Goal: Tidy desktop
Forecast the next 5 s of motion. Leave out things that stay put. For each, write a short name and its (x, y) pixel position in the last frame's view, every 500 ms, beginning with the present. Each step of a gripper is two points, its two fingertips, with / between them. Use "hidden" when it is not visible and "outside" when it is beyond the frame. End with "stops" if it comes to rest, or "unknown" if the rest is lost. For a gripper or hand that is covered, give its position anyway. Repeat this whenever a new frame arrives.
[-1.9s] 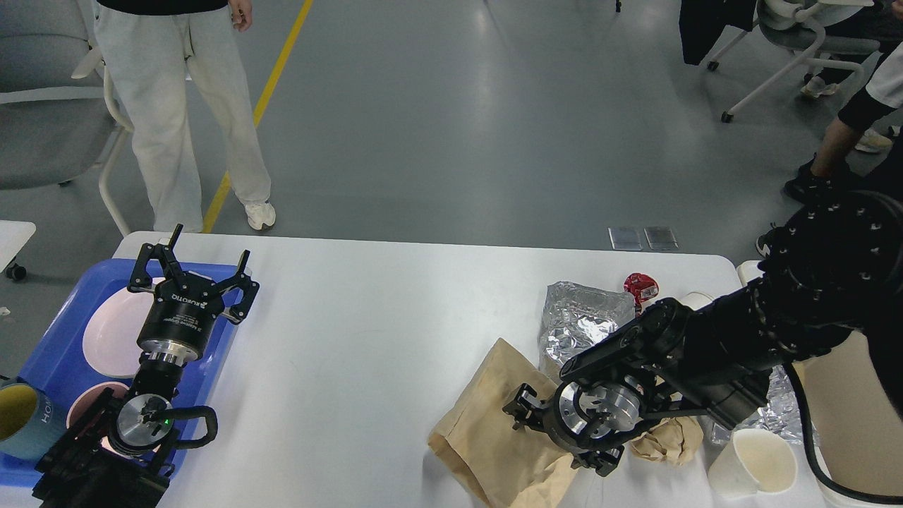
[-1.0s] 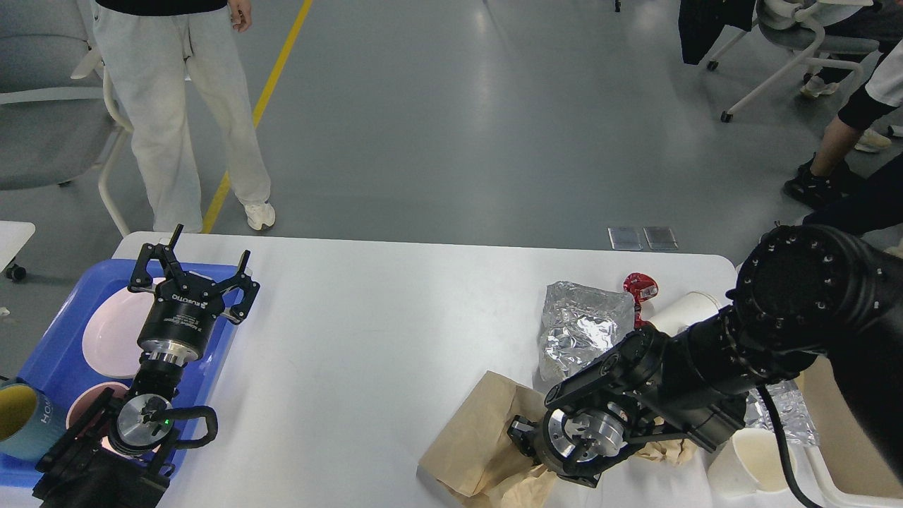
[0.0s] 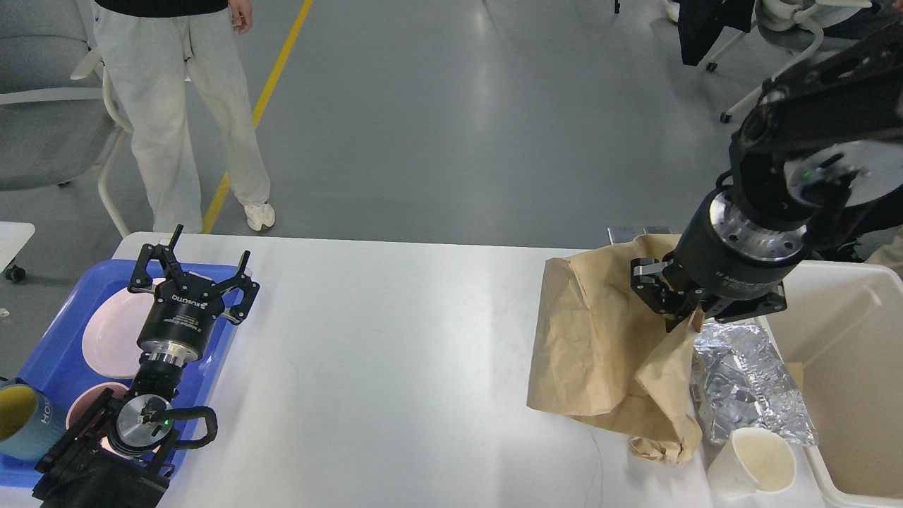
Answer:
brown paper bag: (615, 339) (778, 309) (862, 326) (868, 367) (868, 399) (872, 426) (866, 415) (855, 437) (849, 449) stops
robot's right gripper: (670, 327)/(670, 327) (789, 299)/(789, 299) outside (895, 384)/(895, 384) outside (902, 449)/outside (883, 416)/outside (896, 401)/outside (845, 307)/outside (761, 291)/(855, 271) (747, 275)/(844, 258)

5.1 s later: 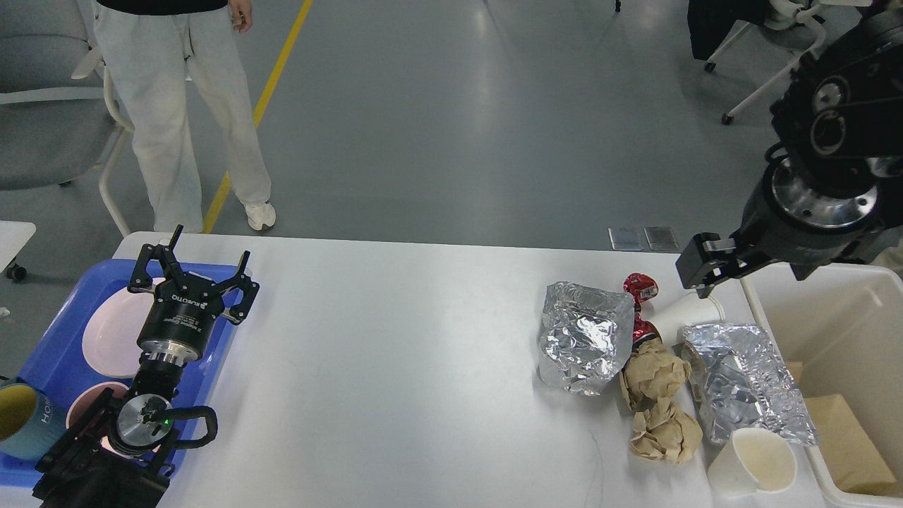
crumpled aluminum foil: (586, 336) (586, 336) (586, 336) (586, 336) (578, 330) (588, 306) (694, 272) (846, 278) (902, 268) hidden (899, 410)
robot's right gripper: (712, 284)/(803, 267) (557, 303)/(618, 293) (519, 331)/(571, 327) (547, 347)/(547, 347) (547, 342)/(547, 342) (529, 337)/(529, 337) (660, 295)/(660, 295) (811, 310)/(811, 310) outside outside (867, 424)/(867, 424)

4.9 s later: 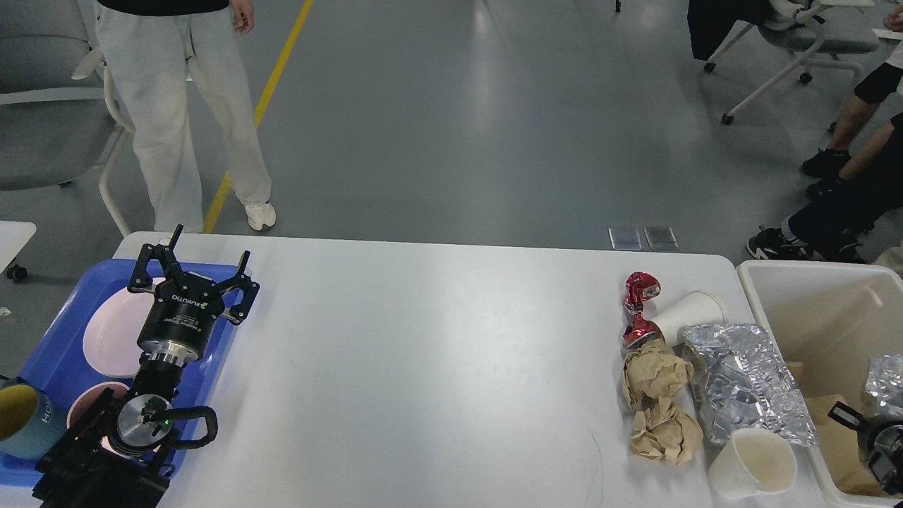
crumpled aluminum foil: (902, 409) (876, 420) (834, 445) (827, 441) stops
silver foil bag: (745, 384) (745, 384) (745, 384) (745, 384) (745, 384) (745, 384) (745, 384) (745, 384) (745, 384) (747, 387) (768, 385)
robot's right gripper: (872, 416)/(872, 416) (833, 417)/(883, 447) (839, 401)/(901, 436) (861, 335)/outside (815, 304)/outside (749, 284)/(840, 265) (718, 331)/(790, 321) (694, 383)/(756, 375) (699, 389)/(755, 385) (717, 398)/(717, 398) (705, 394)/(705, 394)

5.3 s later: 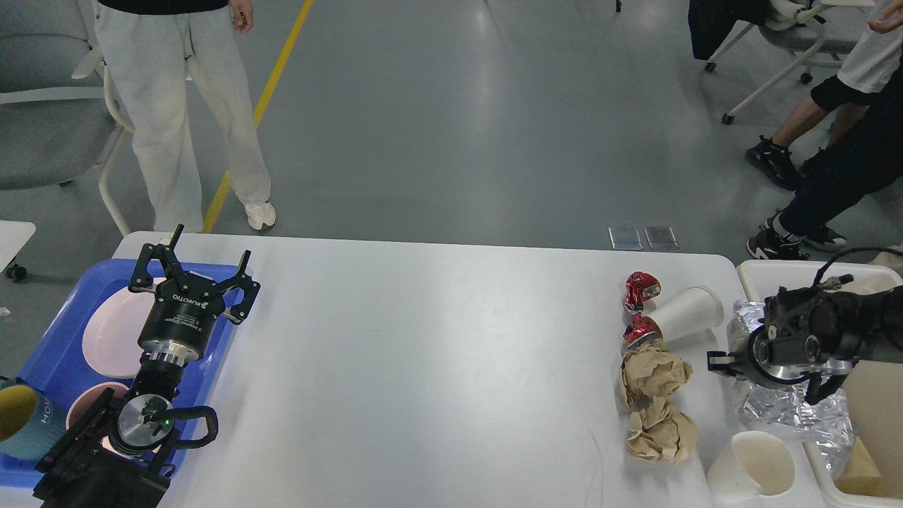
silver foil bag: (787, 374) (859, 316) (890, 327) hidden (878, 409) (867, 413) (847, 434) (838, 443) stops
robot's right gripper: (729, 376)/(729, 376) (818, 320)/(818, 320) (851, 329)/(851, 329) outside (885, 403)/(885, 403) (839, 414)/(839, 414) (818, 386)/(880, 414) (829, 381)/(893, 408) (824, 319)/outside (806, 298)/outside (775, 297)/(873, 282)

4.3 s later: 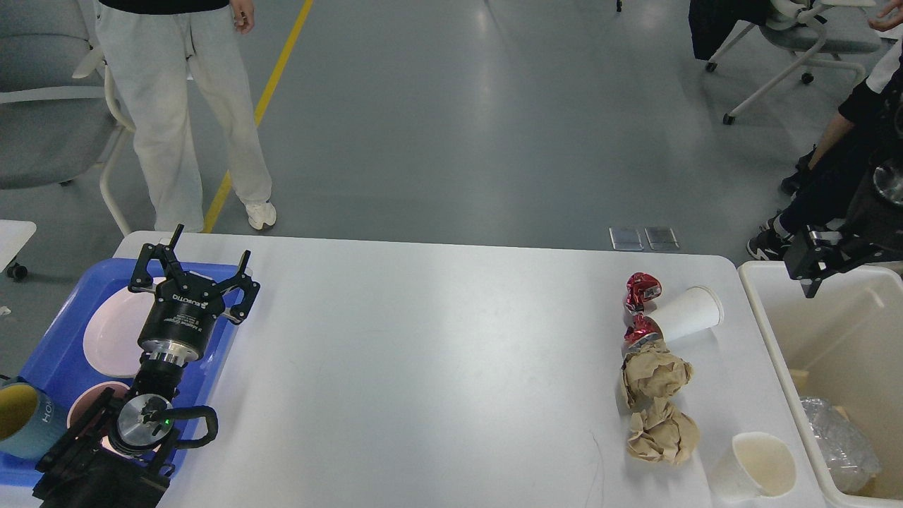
white paper cup: (752, 467) (752, 467) (752, 467) (752, 467) (752, 467) (753, 469) (792, 450) (860, 398) (890, 352) (898, 376) (878, 413)
robot's right gripper: (810, 292)/(902, 285) (778, 299)/(877, 283) (780, 344)/(874, 338) (759, 429)/(834, 442) (766, 469)/(807, 479) (781, 481)/(781, 481) (790, 477)/(790, 477) outside outside outside (901, 432)/(901, 432)

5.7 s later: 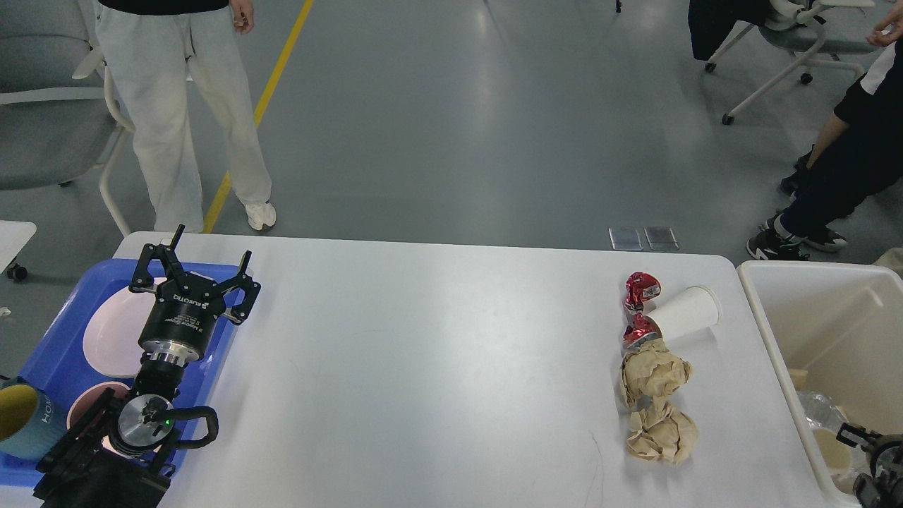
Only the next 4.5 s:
robot's right gripper: (860, 429)/outside (889, 419)/outside (858, 319)/outside (804, 288)/(894, 270) (772, 275)/(876, 269) (753, 245)/(852, 244) (681, 261)/(744, 281) (671, 286)/(717, 318) (673, 299)/(712, 335) (674, 298)/(709, 336)

